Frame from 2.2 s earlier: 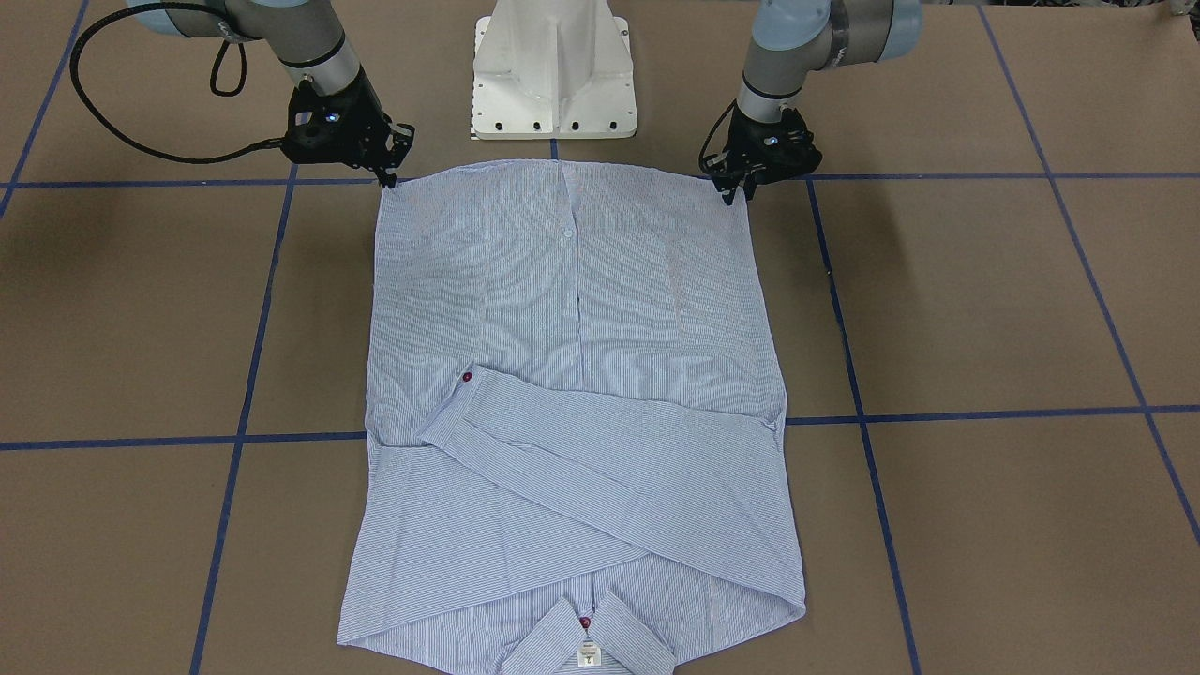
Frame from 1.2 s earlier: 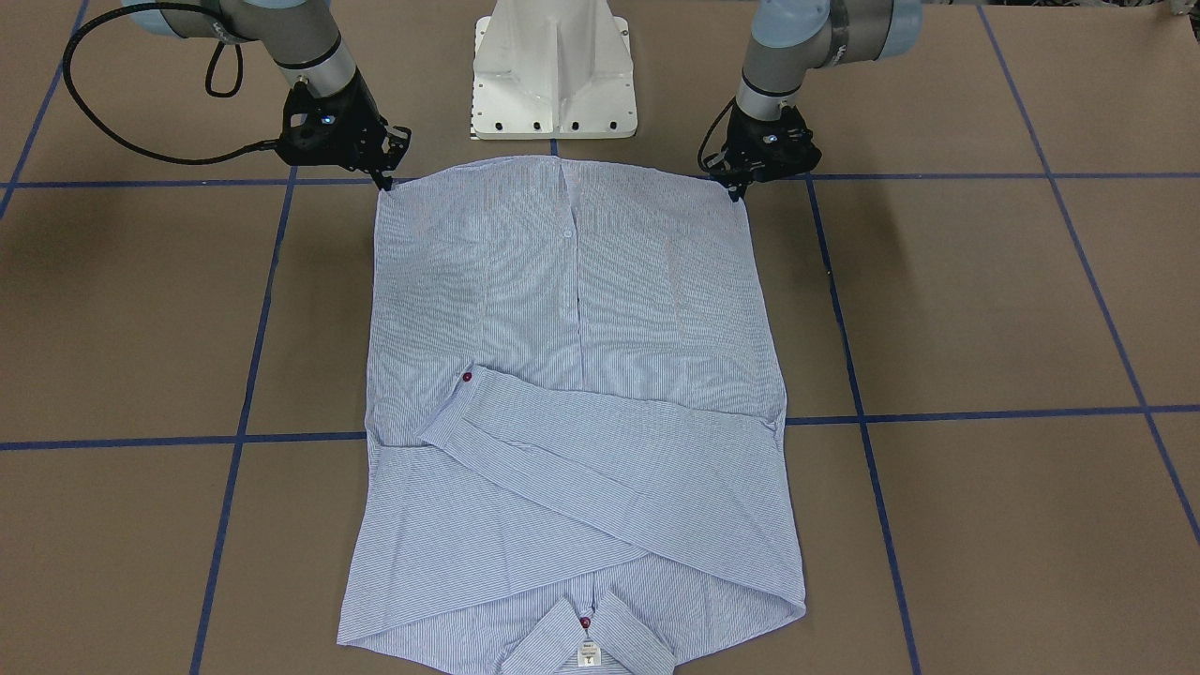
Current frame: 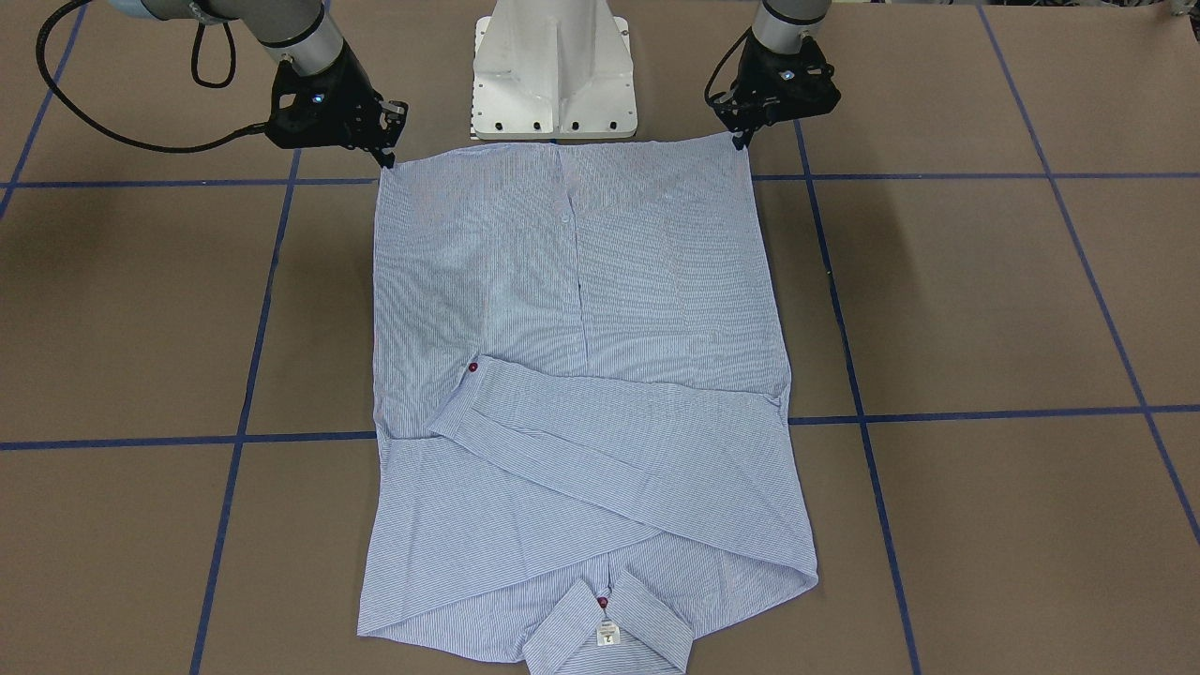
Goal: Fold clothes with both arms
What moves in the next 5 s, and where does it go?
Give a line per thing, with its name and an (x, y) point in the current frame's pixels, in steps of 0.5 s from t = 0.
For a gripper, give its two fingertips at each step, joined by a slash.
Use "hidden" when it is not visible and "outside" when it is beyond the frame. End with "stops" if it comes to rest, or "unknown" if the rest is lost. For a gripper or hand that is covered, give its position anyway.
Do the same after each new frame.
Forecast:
light blue striped shirt: (583, 407) (583, 403) (582, 401) (581, 399) (582, 401) (583, 402) (583, 403) (581, 403) (578, 395) (573, 370) (568, 344)
robot's left gripper: (739, 147)/(738, 147) (744, 152)/(743, 152) (747, 156)/(746, 157) (750, 161)/(749, 161) (755, 166)/(754, 166) (755, 167)/(755, 167) (753, 166)/(752, 166) (743, 157)/(742, 157) (740, 154)/(739, 154) (739, 127)/(737, 127) (734, 97)/(733, 97)
robot's right gripper: (389, 165)/(389, 165) (383, 169)/(382, 169) (375, 174)/(374, 174) (370, 176)/(370, 176) (368, 177)/(368, 177) (364, 179)/(364, 179) (361, 181)/(361, 181) (354, 178)/(354, 178) (349, 177)/(349, 177) (346, 151)/(346, 151) (340, 99)/(340, 99)

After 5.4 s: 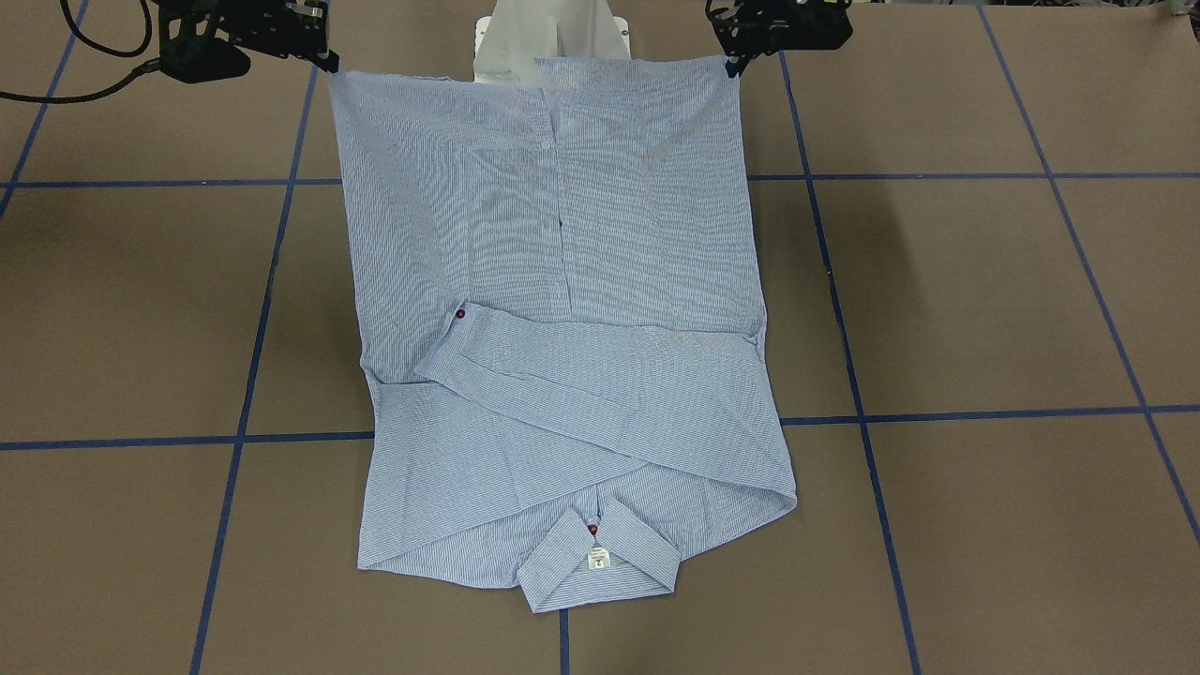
light blue striped shirt: (564, 326) (559, 310) (554, 293) (553, 296) (556, 316) (558, 337) (560, 358) (562, 379) (563, 390) stops
robot's left gripper: (732, 75)/(731, 75) (724, 39)/(723, 39) (719, 30)/(718, 30) (712, 60)/(711, 60) (735, 107)/(734, 107) (736, 171)/(735, 171) (762, 217)/(761, 217) (767, 258)/(766, 259) (785, 304)/(784, 305) (780, 339)/(779, 339) (789, 374)/(788, 374)
robot's right gripper: (335, 67)/(335, 67) (335, 29)/(334, 29) (312, 40)/(312, 40) (302, 92)/(302, 92) (318, 143)/(318, 143) (322, 201)/(322, 201) (329, 254)/(328, 254) (323, 305)/(323, 305) (331, 346)/(330, 346) (328, 385)/(327, 385) (325, 415)/(324, 415)

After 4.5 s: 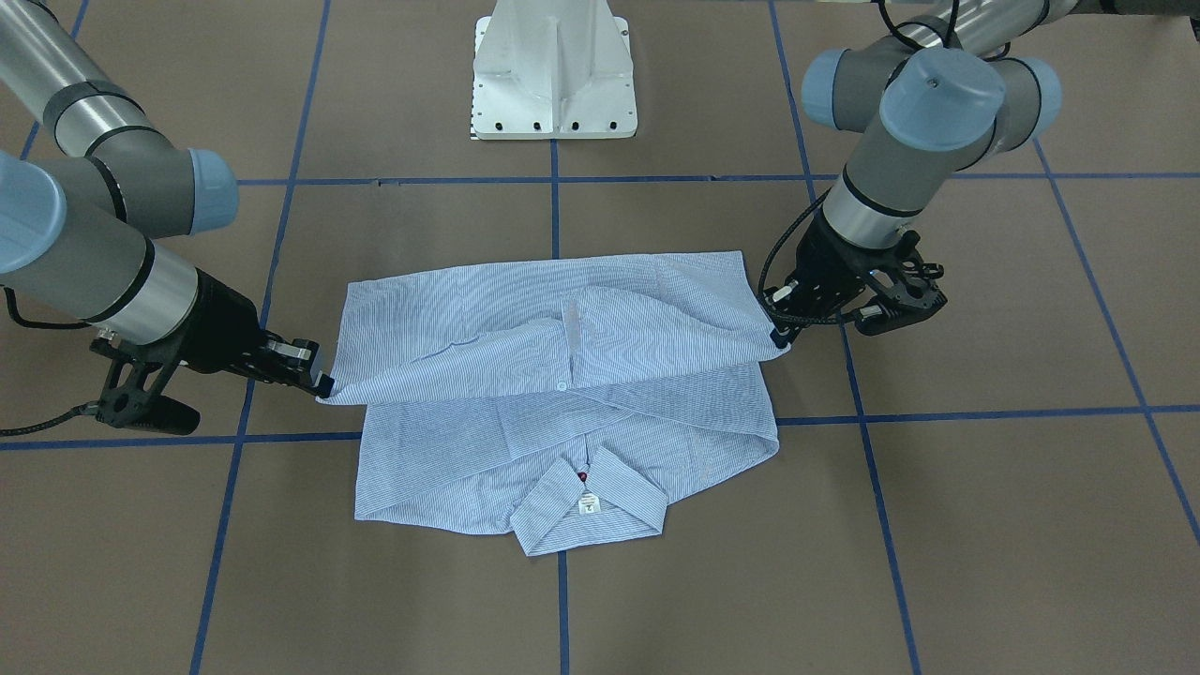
robot's left gripper: (779, 341)/(778, 342) (791, 375)/(790, 376) (799, 384)/(798, 384) (800, 382)/(796, 383) (831, 367)/(783, 382) (843, 345)/(783, 363) (841, 308)/(778, 325) (843, 292)/(778, 307) stops
robot's right gripper: (328, 388)/(327, 388) (325, 416)/(325, 416) (331, 426)/(331, 426) (339, 426)/(338, 426) (354, 430)/(306, 428) (349, 364)/(287, 365) (377, 308)/(318, 312) (390, 307)/(331, 312) (378, 311)/(319, 315) (375, 309)/(325, 312) (362, 310)/(344, 311)

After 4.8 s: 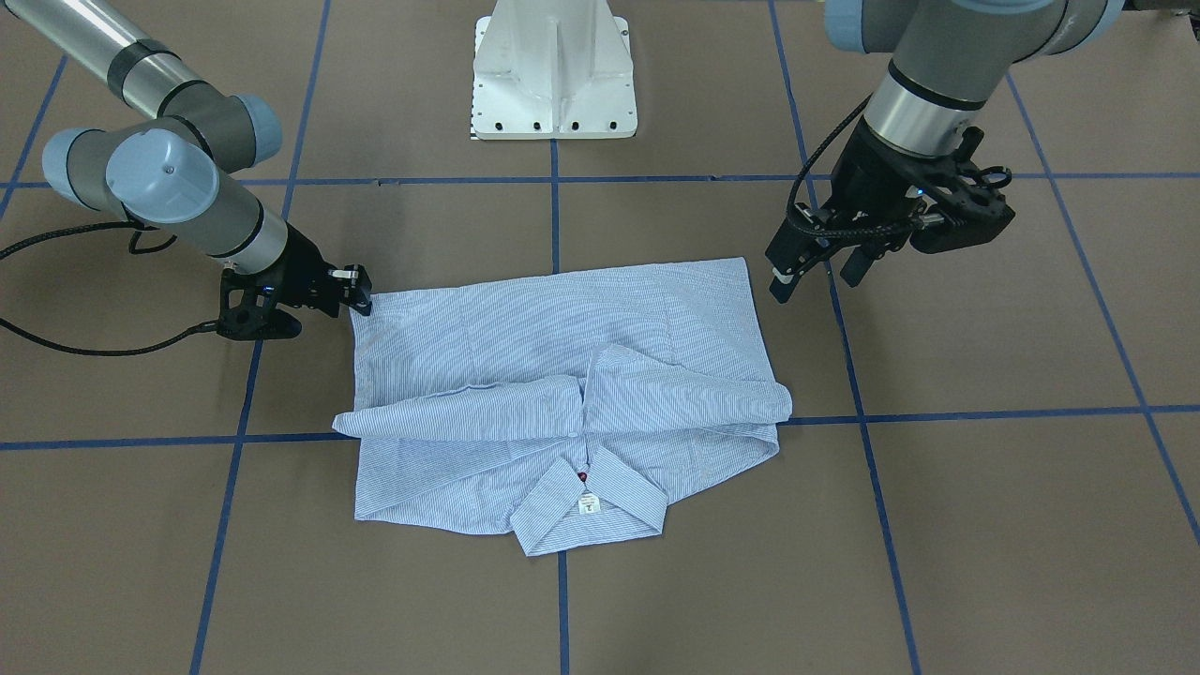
light blue striped shirt: (564, 398) (558, 392) (547, 381) (490, 320) (456, 283) stops
robot's left gripper: (844, 284)/(779, 298) (845, 285)/(780, 298) (848, 277)/(782, 291) (849, 271)/(784, 284) (853, 272)/(787, 286) (805, 248)/(739, 256) (680, 185)/(624, 195) (664, 202)/(613, 217) (672, 221)/(625, 240) (673, 228)/(631, 247) (662, 233)/(635, 245)
robot's right gripper: (367, 310)/(336, 312) (357, 306)/(355, 306) (351, 264)/(350, 264) (325, 165)/(325, 165) (314, 103)/(314, 103) (319, 95)/(292, 110) (293, 119)/(246, 149) (279, 129)/(231, 160) stops

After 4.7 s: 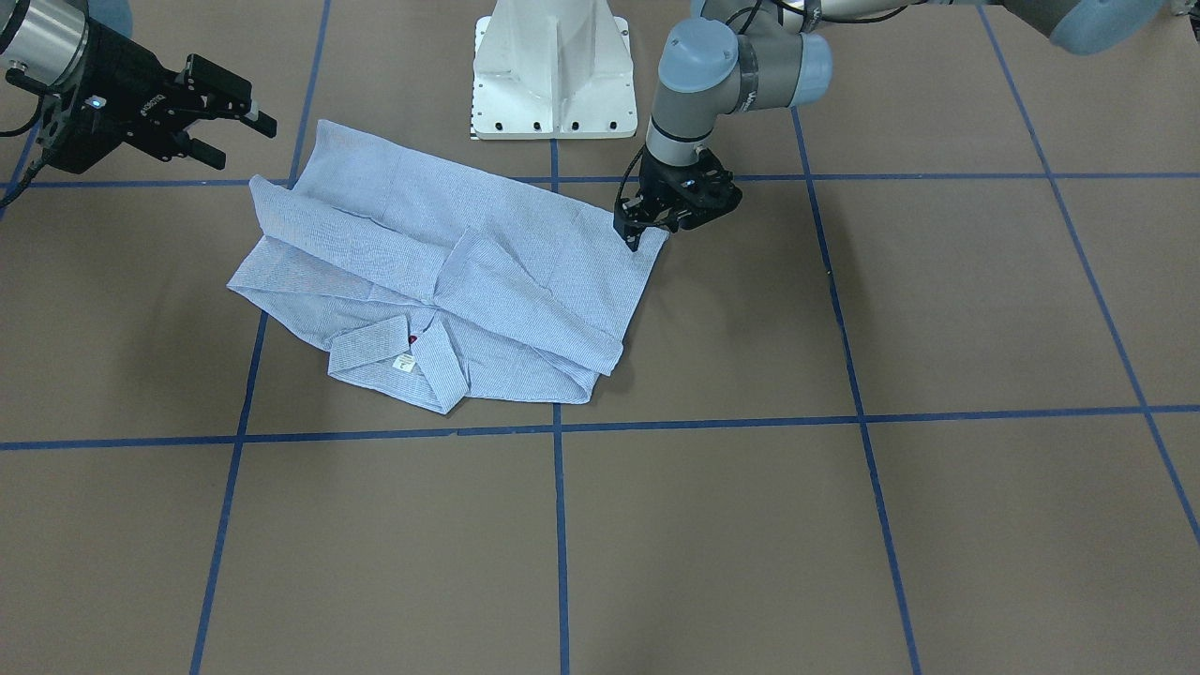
light blue striped shirt: (450, 274) (459, 278) (468, 283) (486, 303) (512, 337) (538, 371) (545, 380) stops
robot's left gripper: (670, 230)/(631, 247) (655, 236)/(641, 242) (651, 230)/(650, 230) (703, 320)/(703, 321) (709, 439)/(708, 439) (691, 502)/(690, 503) (694, 513)/(682, 516) (726, 470)/(665, 480) (803, 372)/(736, 374) (837, 321)/(770, 320) (846, 310)/(780, 309)
robot's right gripper: (275, 133)/(227, 163) (271, 134)/(223, 163) (264, 136)/(217, 165) (257, 141)/(209, 170) (252, 146)/(203, 174) (246, 155)/(198, 182) (253, 167)/(203, 193) (296, 204)/(240, 226) (399, 225)/(333, 240) (500, 226)/(429, 236) (553, 264)/(488, 273)

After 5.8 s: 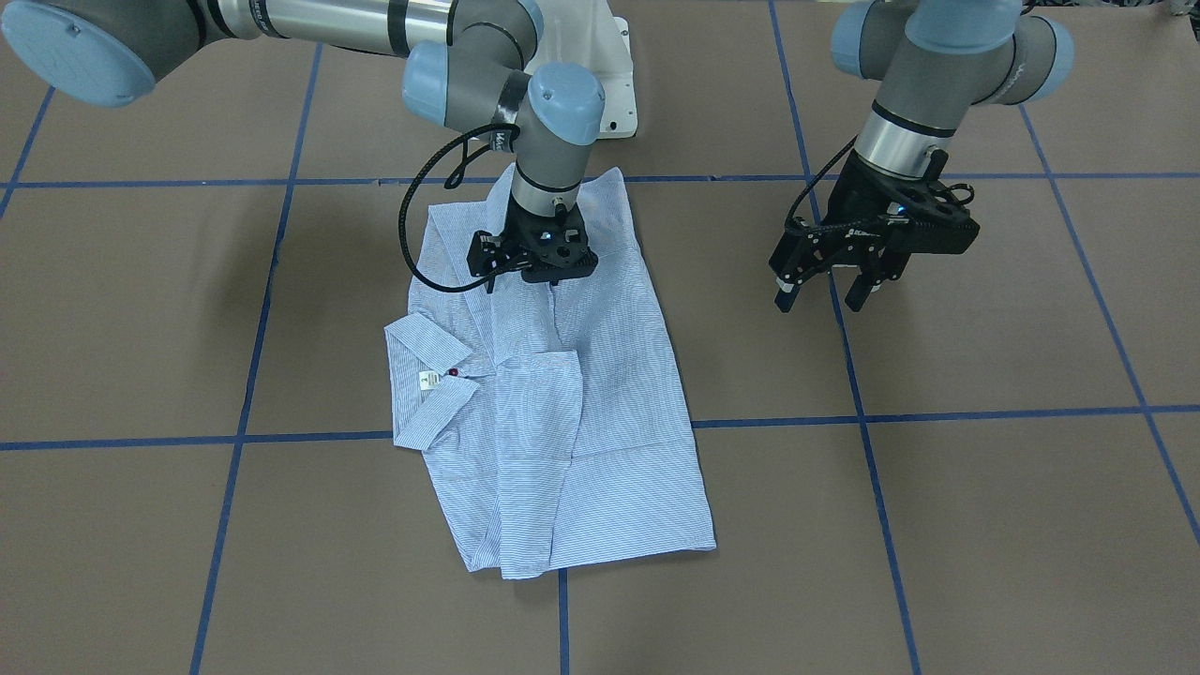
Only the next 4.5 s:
robot's left gripper: (848, 310)/(783, 310) (847, 310)/(782, 310) (845, 309)/(780, 309) (842, 306)/(778, 307) (837, 307)/(773, 307) (836, 309)/(772, 309) (829, 303)/(766, 302) (825, 299)/(761, 298) (814, 296)/(751, 294) (809, 292)/(745, 289)
robot's right gripper: (548, 282)/(489, 290) (521, 287)/(461, 294) (429, 289)/(365, 297) (366, 282)/(296, 291) (423, 308)/(353, 323) (467, 343)/(401, 362) (466, 352)/(401, 370) (434, 371)/(368, 392) (360, 401)/(289, 423) (351, 412)/(275, 436)

